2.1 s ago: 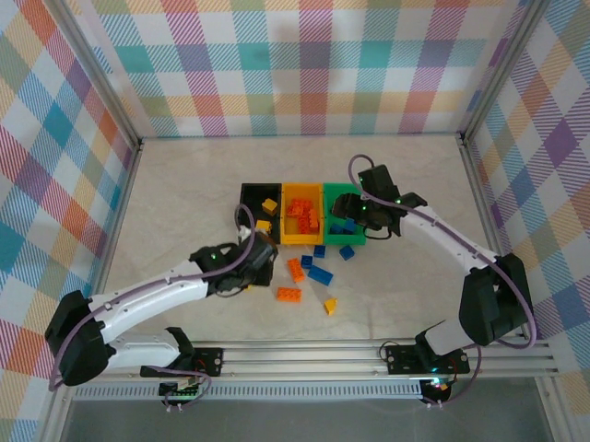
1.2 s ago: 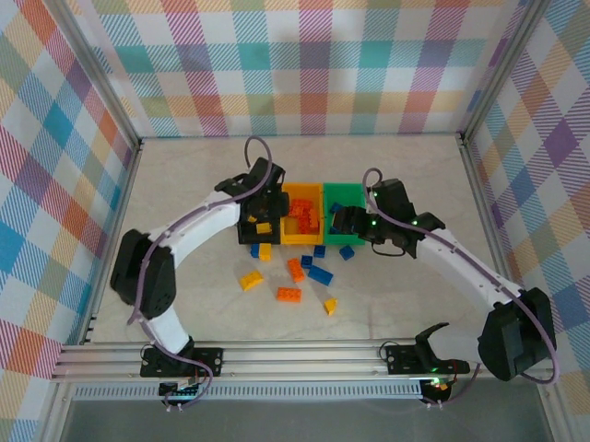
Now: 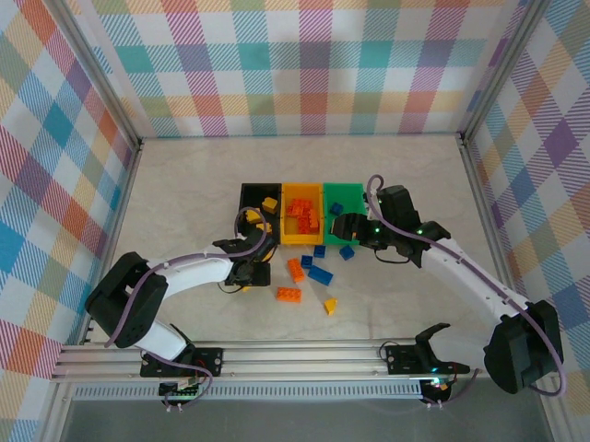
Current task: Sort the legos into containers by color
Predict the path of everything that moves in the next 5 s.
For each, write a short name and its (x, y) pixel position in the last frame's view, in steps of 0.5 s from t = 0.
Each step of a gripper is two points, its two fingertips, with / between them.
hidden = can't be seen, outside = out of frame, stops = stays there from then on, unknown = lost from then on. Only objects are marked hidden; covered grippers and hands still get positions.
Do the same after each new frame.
long yellow brick: (250, 283) (242, 305) (242, 307) hidden hidden (265, 215) hidden (268, 215) (268, 215) hidden (268, 215)
robot's left gripper: (239, 277)/(262, 277) (242, 281)/(263, 281) (233, 303)/(258, 305) (242, 304)/(251, 304) (250, 224)/(259, 223) (251, 202)/(272, 198) (254, 213)/(288, 211) (232, 255)/(265, 251) (218, 262)/(252, 256) (208, 270)/(241, 262) (215, 275)/(248, 269)
robot's right gripper: (334, 228)/(353, 234) (335, 228)/(354, 233) (336, 228)/(354, 233) (337, 227)/(356, 233) (339, 228)/(358, 234) (341, 231)/(360, 237) (320, 287)/(341, 286) (323, 312)/(343, 308) (326, 301)/(334, 299) (268, 226)/(274, 225) (252, 205)/(271, 204)

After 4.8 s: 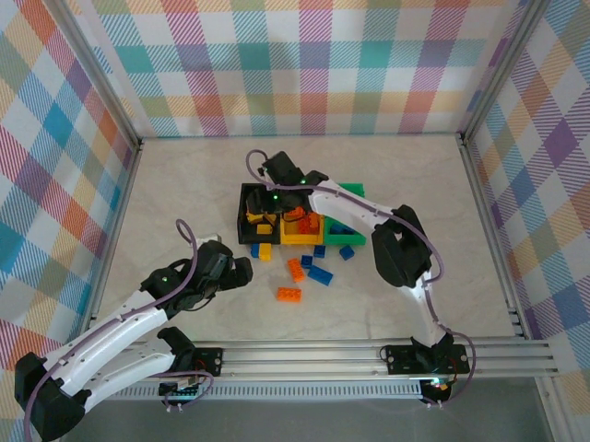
orange brick: (295, 270) (295, 270) hidden hidden hidden hidden hidden (302, 215) stops
robot's left gripper: (211, 273)/(244, 267) (244, 277)/(275, 277) (276, 268)/(301, 272) (269, 274)/(285, 276) (261, 277)/(286, 280) (269, 276)/(278, 277) (295, 216)/(304, 216) (295, 202)/(321, 202) (259, 229)/(292, 228) (229, 255)/(262, 251) (226, 256)/(260, 252)
robot's right gripper: (252, 208)/(267, 206) (281, 214)/(302, 213) (323, 227)/(344, 229) (326, 228)/(347, 230) (326, 228)/(347, 231) (329, 228)/(350, 231) (335, 239)/(357, 242) (332, 251)/(353, 254) (315, 272)/(335, 270) (310, 280)/(326, 274) (319, 278)/(328, 275)

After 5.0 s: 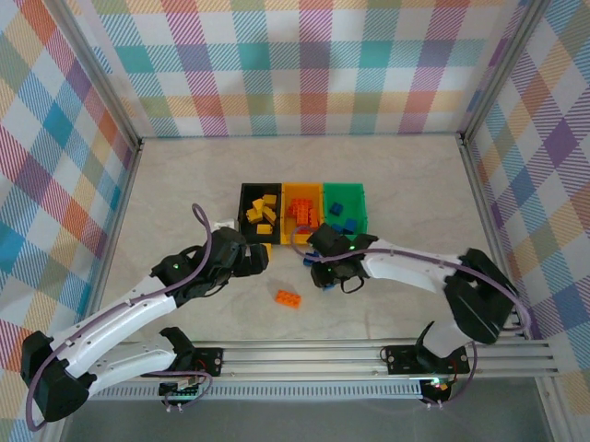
orange brick: (288, 298) (288, 298) (288, 298) hidden hidden hidden hidden hidden hidden (291, 218) (291, 218)
long blue brick: (325, 278) hidden hidden hidden hidden hidden hidden (339, 223) stops
robot's left gripper: (226, 256)/(260, 252) (224, 264)/(258, 260) (232, 271)/(265, 269) (267, 291)/(298, 301) (277, 294)/(301, 304) (278, 268)/(298, 274) (291, 203)/(310, 206) (299, 190)/(326, 193) (290, 211)/(323, 214) (248, 256)/(281, 256) (238, 258)/(271, 256)
robot's right gripper: (319, 277)/(328, 274) (328, 206)/(337, 206) (324, 202)/(345, 204) (336, 228)/(358, 231) (340, 223)/(363, 226) (341, 226)/(365, 230) (344, 232)/(367, 236) (347, 249)/(370, 253) (341, 255)/(364, 259) (338, 252)/(359, 255) (345, 252)/(358, 253)

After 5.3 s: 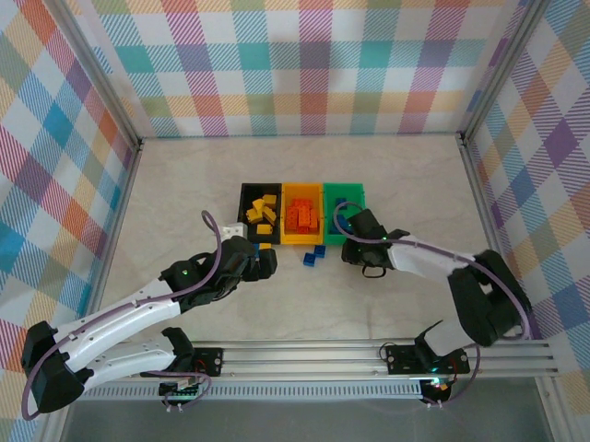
yellow brick: (265, 251) (265, 251) (265, 251) hidden hidden hidden hidden hidden hidden hidden (260, 210)
robot's left gripper: (235, 258)/(269, 255) (229, 255)/(264, 253) (231, 252)/(265, 251) (259, 250)/(279, 253) (267, 247)/(284, 250) (271, 271)/(288, 275) (252, 269)/(280, 277) (262, 272)/(274, 276) (254, 218)/(264, 218) (257, 195)/(276, 194) (240, 201)/(272, 195)
robot's right gripper: (347, 253)/(359, 255) (335, 207)/(347, 208) (326, 194)/(348, 198) (334, 208)/(356, 212) (337, 208)/(358, 212) (337, 209)/(359, 213) (337, 212)/(359, 216) (341, 210)/(363, 215) (342, 217)/(364, 221) (339, 238)/(360, 242) (309, 264)/(331, 266)

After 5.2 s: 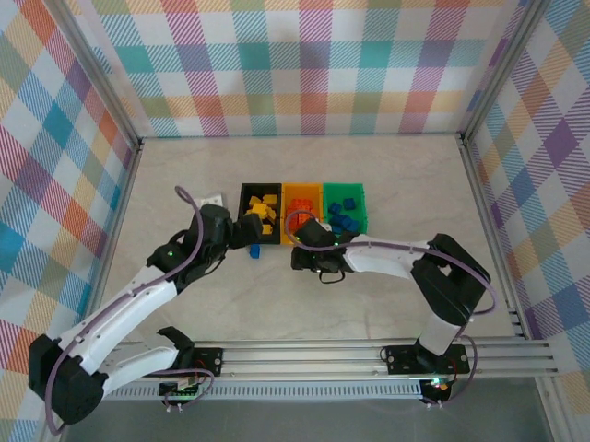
small blue brick: (254, 250) (254, 250) (254, 250) (254, 250) hidden hidden hidden hidden hidden hidden (344, 214)
robot's left gripper: (223, 228)/(255, 220) (210, 250)/(241, 239) (213, 252)/(245, 243) (217, 254)/(250, 247) (235, 259)/(260, 258) (245, 255)/(258, 256) (252, 254)/(259, 254) (309, 219)/(316, 220) (343, 205)/(355, 206) (311, 194)/(344, 197) (228, 244)/(261, 240)
robot's right gripper: (299, 260)/(321, 261) (307, 257)/(318, 258) (320, 229)/(330, 230) (326, 193)/(346, 197) (332, 199)/(354, 204) (337, 193)/(359, 197) (343, 213)/(365, 219) (356, 252)/(377, 258) (359, 257)/(381, 264) (344, 262)/(365, 267) (311, 255)/(333, 257)

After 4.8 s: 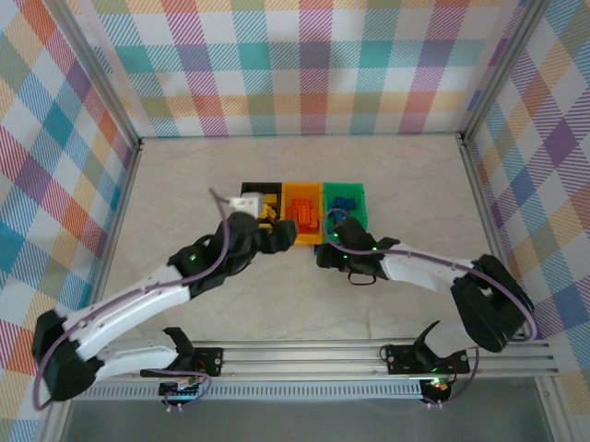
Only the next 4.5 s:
small blue brick: (319, 250) hidden hidden hidden (332, 218) stops
robot's left gripper: (257, 222)/(291, 222) (215, 251)/(248, 244) (214, 252)/(247, 246) (213, 252)/(246, 245) (205, 249)/(240, 241) (182, 221)/(216, 209) (180, 215)/(211, 210) (181, 226)/(212, 221) stops
robot's right gripper: (322, 258)/(344, 261) (311, 250)/(329, 251) (320, 262)/(329, 263) (334, 232)/(344, 233) (329, 198)/(352, 201) (344, 210)/(376, 216) (371, 210)/(404, 220) (404, 204)/(439, 213) (398, 217)/(429, 221) (392, 212)/(422, 214)

